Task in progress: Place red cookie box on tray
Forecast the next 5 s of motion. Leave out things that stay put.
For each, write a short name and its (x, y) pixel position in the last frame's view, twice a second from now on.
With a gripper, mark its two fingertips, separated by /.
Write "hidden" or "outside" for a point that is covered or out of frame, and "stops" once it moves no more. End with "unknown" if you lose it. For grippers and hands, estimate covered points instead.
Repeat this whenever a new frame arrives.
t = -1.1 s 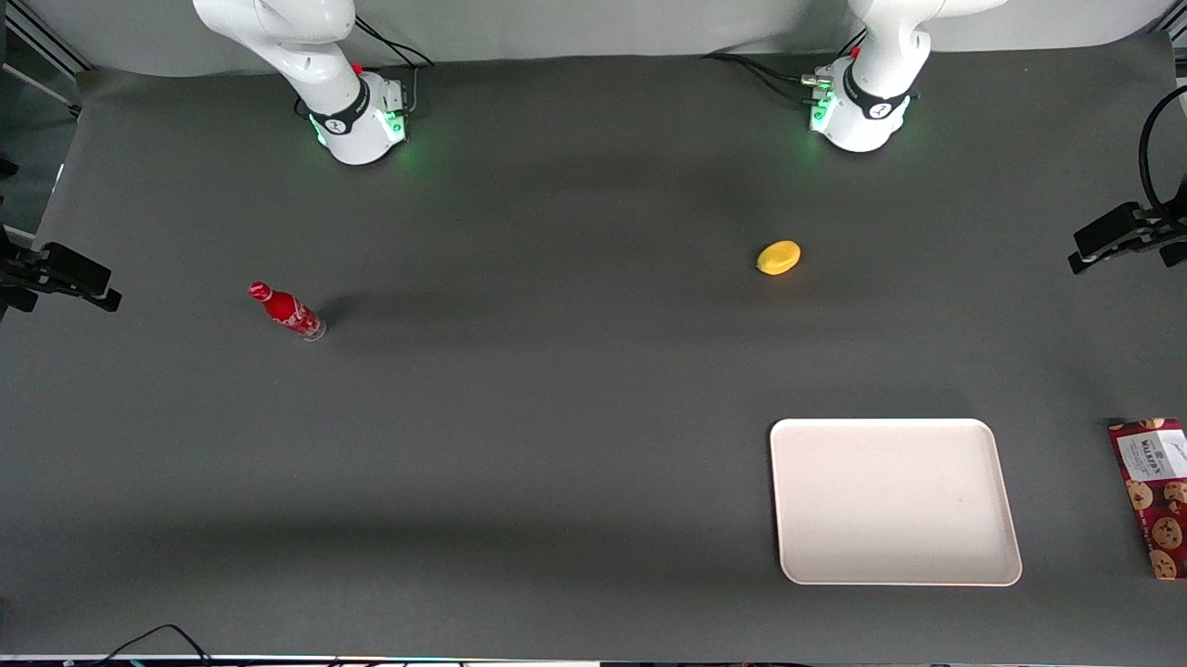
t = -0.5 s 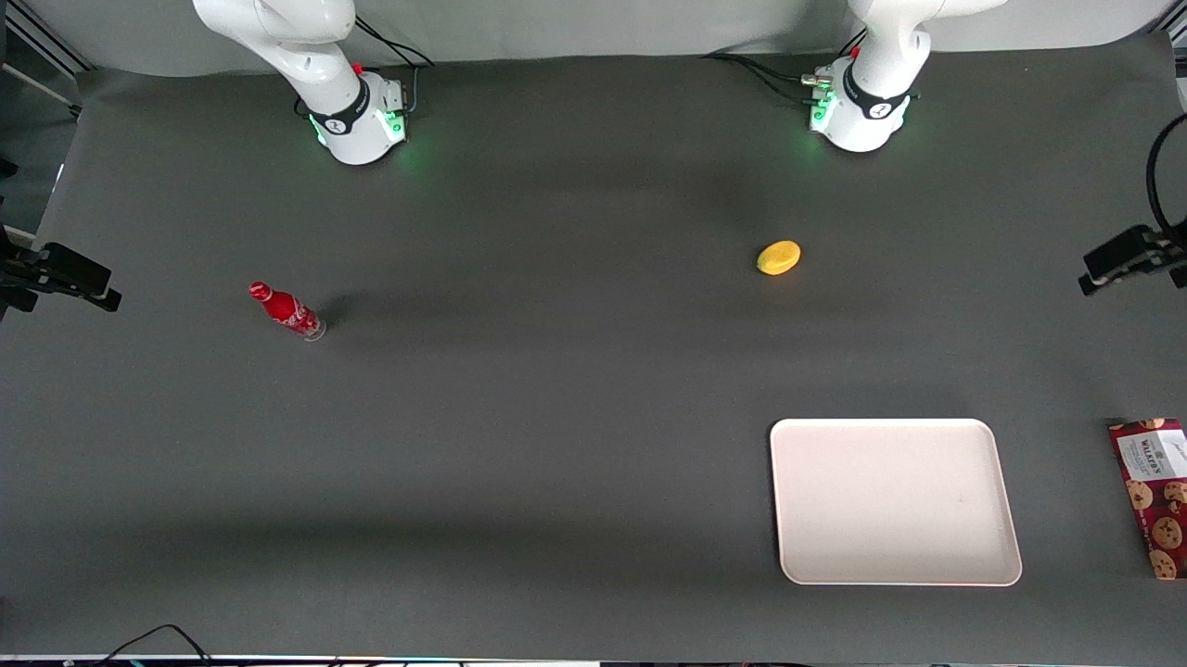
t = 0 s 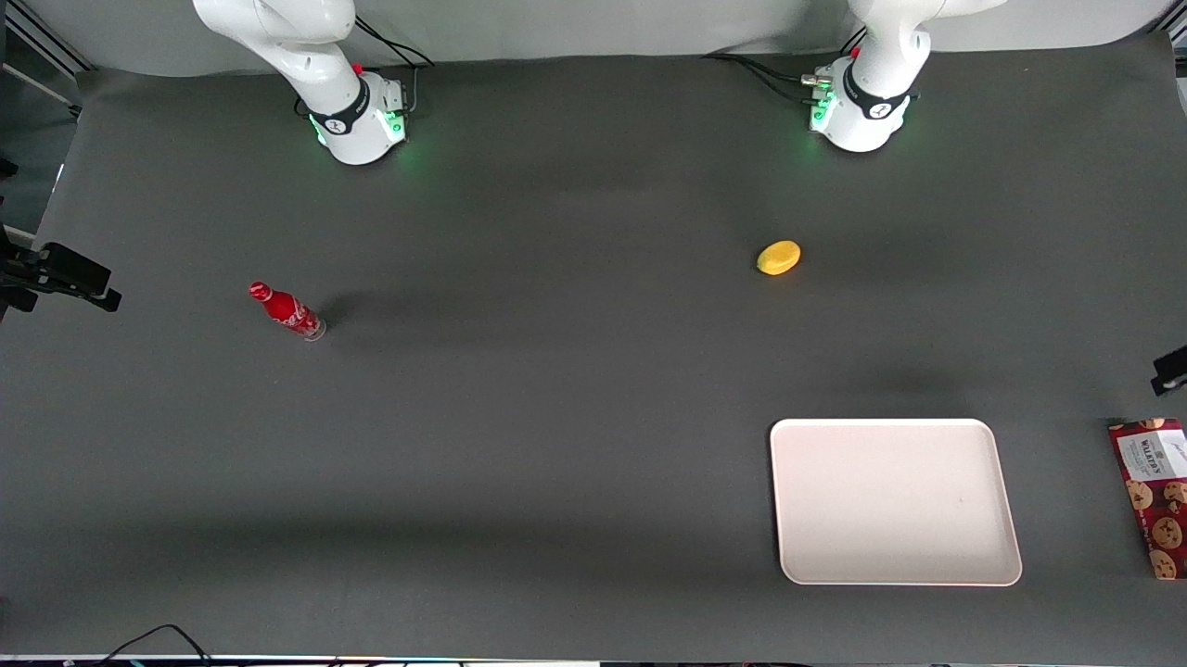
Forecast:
red cookie box: (1163, 498) (1163, 498) (1163, 498) (1162, 498) (1159, 498) (1160, 492) (1156, 473) (1099, 485) (1038, 511) (1019, 518) (1010, 515)
right gripper: (1157, 367)/(1154, 387) (1166, 435)/(1157, 450) (1154, 459)/(1152, 475) (1147, 471)/(1149, 489) (1149, 468)/(1151, 488) (1158, 462)/(1159, 482) (1166, 442)/(1163, 461) (1102, 455)/(1100, 472) (1028, 484)/(1029, 499) (1004, 495)/(1006, 508) (994, 493)/(996, 505)

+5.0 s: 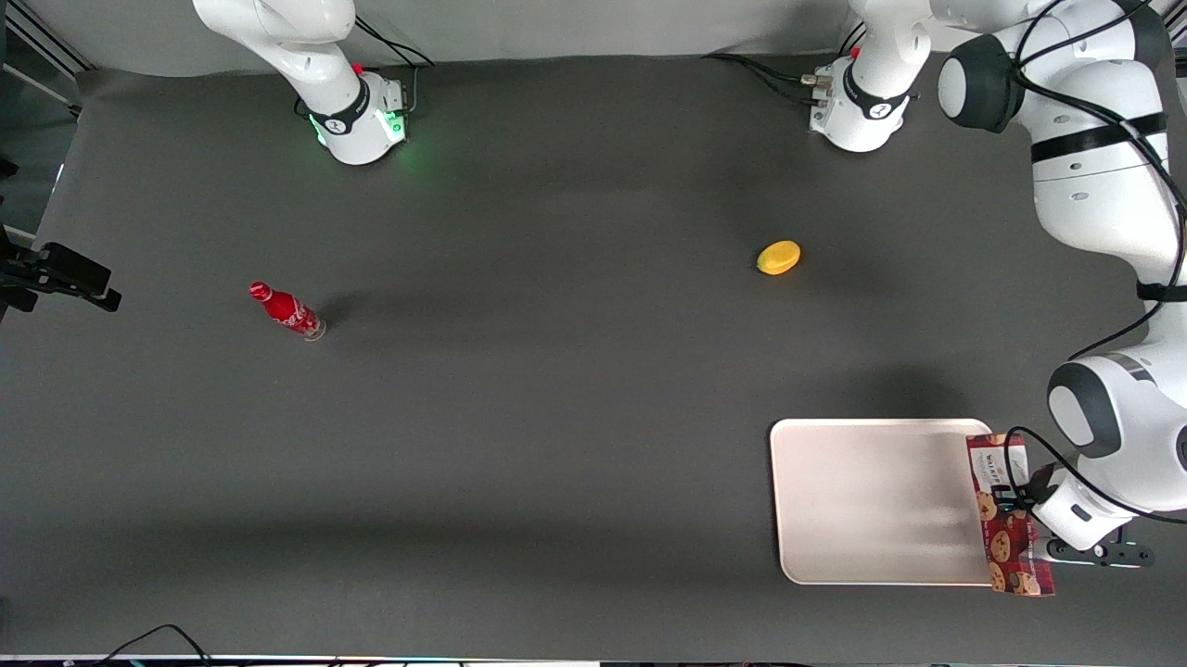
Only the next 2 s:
right gripper: (994, 493)/(996, 506) (993, 493)/(991, 503) (1045, 455)/(1039, 468) (1084, 364)/(1076, 386) (1074, 287)/(1068, 313)

